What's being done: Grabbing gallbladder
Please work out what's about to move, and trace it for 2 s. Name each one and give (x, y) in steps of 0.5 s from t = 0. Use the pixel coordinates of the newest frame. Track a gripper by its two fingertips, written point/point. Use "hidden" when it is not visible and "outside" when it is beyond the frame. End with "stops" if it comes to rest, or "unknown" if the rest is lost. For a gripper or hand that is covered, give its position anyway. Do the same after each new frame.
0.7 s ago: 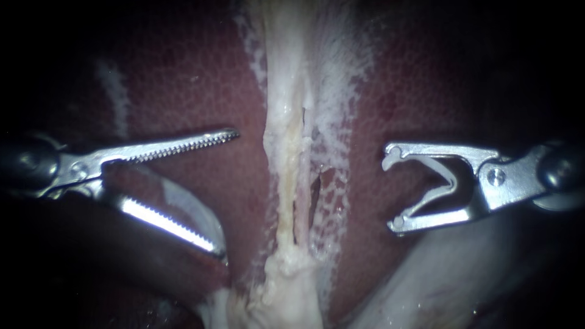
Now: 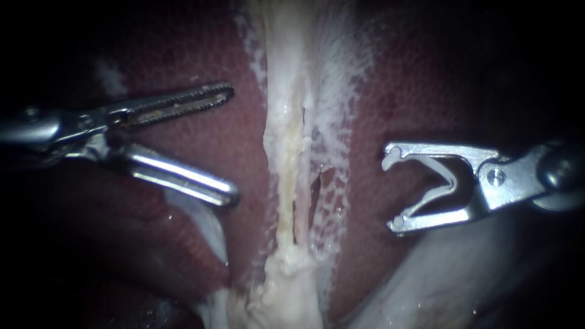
left gripper: (232, 90)/(238, 196) (260, 98)/(270, 184) (280, 119)/(290, 188) (288, 131)/(295, 168) (290, 135)/(292, 142)

